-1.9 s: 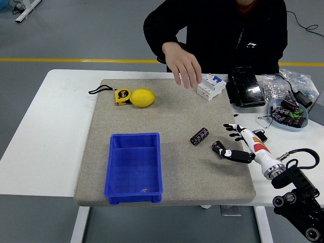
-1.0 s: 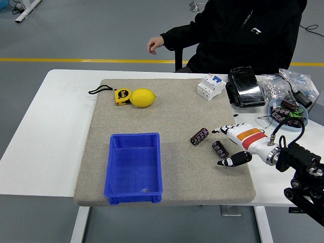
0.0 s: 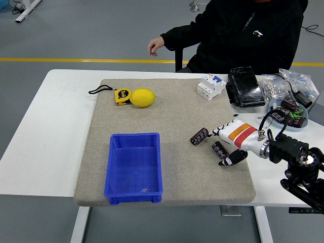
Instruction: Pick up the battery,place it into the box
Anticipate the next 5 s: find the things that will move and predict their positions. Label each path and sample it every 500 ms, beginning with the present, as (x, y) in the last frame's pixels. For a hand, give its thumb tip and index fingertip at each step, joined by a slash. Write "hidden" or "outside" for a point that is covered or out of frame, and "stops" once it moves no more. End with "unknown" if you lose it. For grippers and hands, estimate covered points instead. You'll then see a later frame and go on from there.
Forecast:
dark cylindrical battery: (220, 149) (220, 149) (221, 151) (218, 146) (195, 142) (153, 150) (131, 170) (126, 179) stops
white five-fingered robot hand: (219, 164)/(208, 136) (223, 160)/(214, 138) (224, 161)/(217, 142) (220, 156)/(214, 137) (198, 152)/(192, 132) (157, 162)/(148, 140) (139, 174)/(121, 140) (157, 158)/(139, 122) (185, 141)/(174, 116) (199, 145)/(190, 128) (204, 147)/(194, 130)
human hand: (154, 50)/(155, 56) (153, 54)/(154, 59) (152, 56)/(154, 61) stops

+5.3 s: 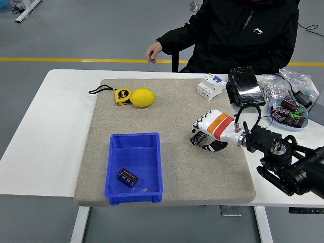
dark cylindrical battery: (199, 137) (206, 141) (208, 140) (209, 139) (212, 139) (216, 138) (217, 139) (217, 138) (218, 139) stops
white five-fingered robot hand: (202, 147)/(193, 132) (202, 149)/(198, 140) (204, 148)/(200, 139) (204, 146)/(201, 138) (206, 146)/(204, 138) (210, 145)/(208, 137) (213, 146)/(208, 138) (214, 146)/(209, 137) (214, 146)/(210, 138) stops

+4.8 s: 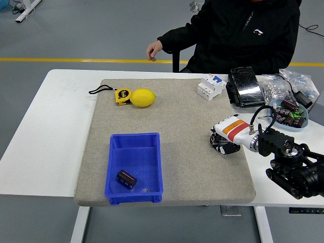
dark cylindrical battery: (220, 139) (221, 140) (221, 141) (221, 141) (221, 142) (222, 142) (220, 145) (220, 147) (219, 147) (220, 142) (215, 134)
white five-fingered robot hand: (214, 146)/(212, 138) (215, 147)/(213, 139) (215, 147)/(212, 138) (214, 148)/(212, 139) (214, 148)/(211, 139) (214, 149)/(213, 137) (213, 151)/(214, 140) (212, 152)/(213, 141) (212, 152)/(212, 141) (212, 152)/(213, 137) (207, 145)/(208, 130)
human hand: (153, 55)/(154, 61) (152, 57)/(153, 63) (152, 62)/(153, 67) (153, 66)/(153, 71) (153, 67)/(153, 71) (153, 66)/(153, 71) (152, 64)/(153, 69) (152, 63)/(153, 68) (152, 60)/(153, 65) (152, 54)/(154, 59) (153, 51)/(155, 57)

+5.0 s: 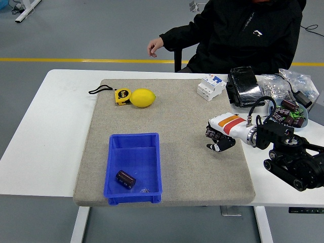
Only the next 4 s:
dark cylindrical battery: (215, 134) (188, 120) (150, 132) (129, 161) (118, 184) (120, 184) (120, 184) (120, 184) (125, 181)
white five-fingered robot hand: (207, 145)/(208, 130) (179, 133)/(180, 115) (144, 146)/(141, 127) (135, 166)/(125, 151) (139, 152)/(134, 139) (164, 128)/(163, 112) (196, 128)/(199, 108) (201, 127)/(207, 111) (201, 129)/(206, 114)
human hand: (153, 51)/(155, 57) (152, 57)/(153, 62) (153, 66)/(153, 71) (156, 70)/(150, 72) (155, 68)/(150, 70) (152, 56)/(151, 61) (150, 64)/(142, 68) (136, 162)/(125, 167) (134, 180)/(122, 186)

